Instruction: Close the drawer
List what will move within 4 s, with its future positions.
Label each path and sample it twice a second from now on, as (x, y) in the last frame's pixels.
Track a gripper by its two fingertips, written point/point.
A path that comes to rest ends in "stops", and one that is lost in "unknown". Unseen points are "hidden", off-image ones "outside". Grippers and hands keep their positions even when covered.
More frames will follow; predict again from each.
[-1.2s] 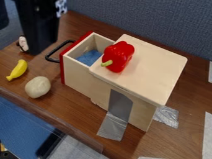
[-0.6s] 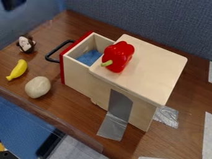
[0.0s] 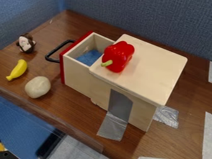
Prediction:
wooden drawer with red front: (99, 67) (99, 67) (99, 67) (99, 67) (103, 70) (116, 75) (130, 82) stops
black robot gripper: outside (10, 14)/(34, 19) (26, 37)/(49, 44) (38, 51)/(56, 58) (47, 60)/(61, 64) (61, 67)/(68, 68) (75, 74)/(81, 75) (73, 70)/(85, 75) (60, 63)/(81, 71)

